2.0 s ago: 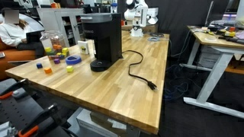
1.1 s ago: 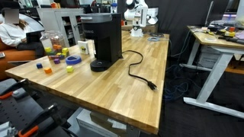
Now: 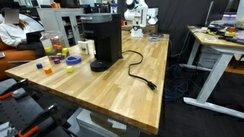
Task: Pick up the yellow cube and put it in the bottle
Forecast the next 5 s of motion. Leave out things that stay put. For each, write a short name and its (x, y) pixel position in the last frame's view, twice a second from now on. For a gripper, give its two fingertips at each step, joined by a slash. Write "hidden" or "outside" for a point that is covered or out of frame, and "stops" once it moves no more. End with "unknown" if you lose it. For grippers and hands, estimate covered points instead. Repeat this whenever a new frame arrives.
gripper: outside outside outside outside (40, 1)/(18, 2) (40, 1)/(18, 2) (46, 16)/(25, 16) (47, 20)/(26, 19) (49, 19)/(28, 19) (54, 31)/(35, 30) (55, 36)/(37, 35)

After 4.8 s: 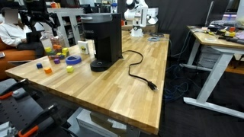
gripper: (55, 36)/(37, 35) (55, 36)/(37, 35) (58, 41)/(40, 40) (68, 54)/(50, 53) (70, 56)/(52, 55) (70, 56)/(52, 55) (73, 58)/(56, 58) (75, 63)/(59, 63) (75, 67)/(59, 68) (76, 69)/(63, 69) (75, 71)/(69, 71)

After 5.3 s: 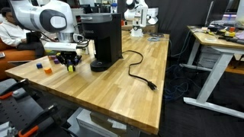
yellow cube: (71, 68) (69, 66) (61, 59) (54, 52) (51, 44) (49, 42) (49, 38) (48, 29) (45, 29) (46, 31) (50, 33)
gripper: (74, 71)/(69, 70) (72, 69)/(68, 69) (64, 61)/(59, 62) (59, 54)/(54, 55) (54, 44)/(49, 45) (52, 41)/(47, 42) (53, 40)/(48, 41) (52, 29)/(48, 30) (48, 30)/(44, 32) (49, 33)/(45, 34) (55, 33)/(50, 35)

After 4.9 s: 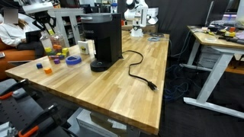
yellow cube: (51, 32) (47, 33) (45, 34) (45, 34) (47, 33) (50, 33) (54, 43) (55, 48) stops
gripper: (54, 33)/(50, 35) (57, 33)/(46, 36) (58, 32)/(44, 36) (58, 33)/(44, 36) (58, 33)/(45, 36) (63, 33)/(50, 36) (63, 33)/(50, 36) (61, 33)/(48, 36) (60, 31)/(47, 34) (59, 30)/(49, 33) (49, 26)/(46, 27)

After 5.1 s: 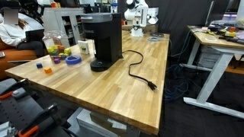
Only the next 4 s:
gripper: (43, 23)/(42, 24) (26, 21)/(26, 21) (19, 22)/(18, 22) (18, 19)/(13, 21) stops

